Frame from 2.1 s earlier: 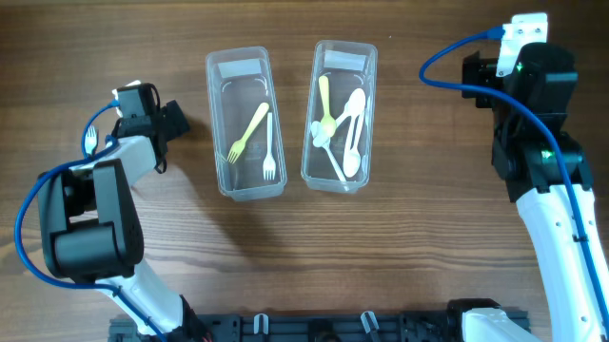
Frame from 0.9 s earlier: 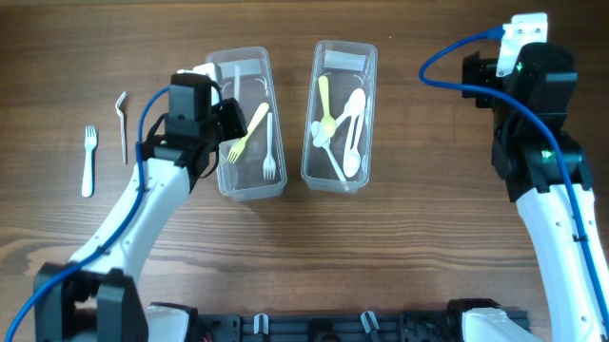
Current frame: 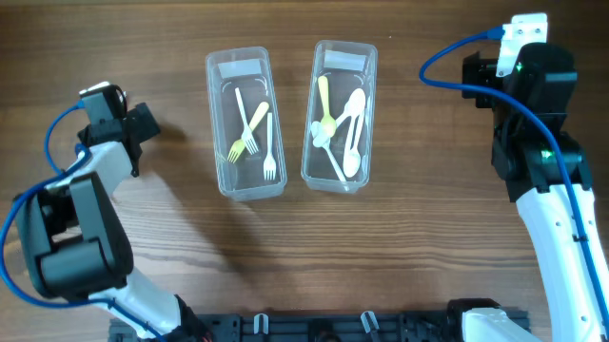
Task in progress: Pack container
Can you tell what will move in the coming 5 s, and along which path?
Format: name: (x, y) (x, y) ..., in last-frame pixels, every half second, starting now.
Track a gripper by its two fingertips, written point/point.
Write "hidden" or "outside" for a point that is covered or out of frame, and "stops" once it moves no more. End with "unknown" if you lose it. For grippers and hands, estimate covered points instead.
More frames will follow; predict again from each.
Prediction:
white plastic fork: hidden hidden (142, 123) hidden (245, 140) stops
light blue plastic fork: hidden (89, 161) (89, 161) (89, 161) hidden (89, 161) (92, 161) (94, 161) (98, 160) (114, 159) (115, 159)
robot's left gripper: (100, 133)/(141, 116) (136, 120)/(148, 118) (140, 71)/(141, 71) (226, 113)/(257, 103) (80, 142)/(130, 116) (72, 158)/(116, 142) (82, 154)/(121, 146) (113, 152)/(136, 144) (111, 144)/(130, 140) (112, 136)/(112, 136) (75, 133)/(118, 119)

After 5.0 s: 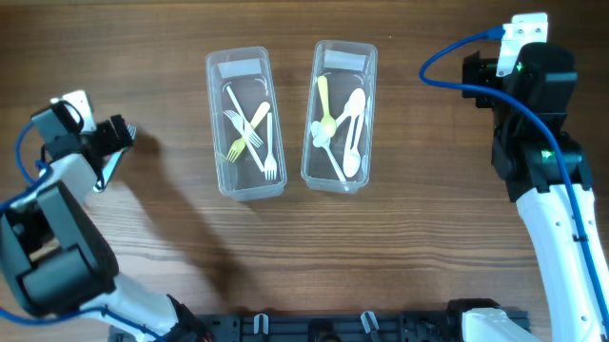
light blue plastic fork: (115, 159) (115, 159) (117, 159) (126, 162) (132, 154) (187, 100) (236, 120) (259, 145) stops
robot's left gripper: (79, 137)/(122, 125) (86, 162)/(124, 147) (102, 163)/(144, 155) (119, 174)/(143, 165) (134, 154)/(135, 153) (185, 101)/(187, 101) (230, 97)/(260, 100) (102, 245)/(150, 240) (126, 200)/(175, 184) (153, 198)/(198, 182) (155, 209)/(200, 193)

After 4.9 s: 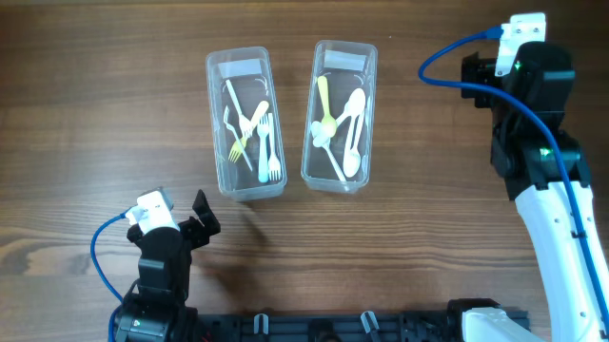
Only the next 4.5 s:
robot's left gripper: (155, 209)/(200, 193) (155, 209)/(200, 194) (155, 209)/(200, 194) (155, 209)/(200, 194) (155, 209)/(200, 194) (135, 206)/(181, 187) (143, 201)/(189, 186) (157, 194)/(207, 191) (157, 194)/(207, 191) unknown
robot's right gripper: (479, 53)/(544, 49) (602, 122)/outside (524, 155)/(580, 159) (452, 168)/(494, 177) stops

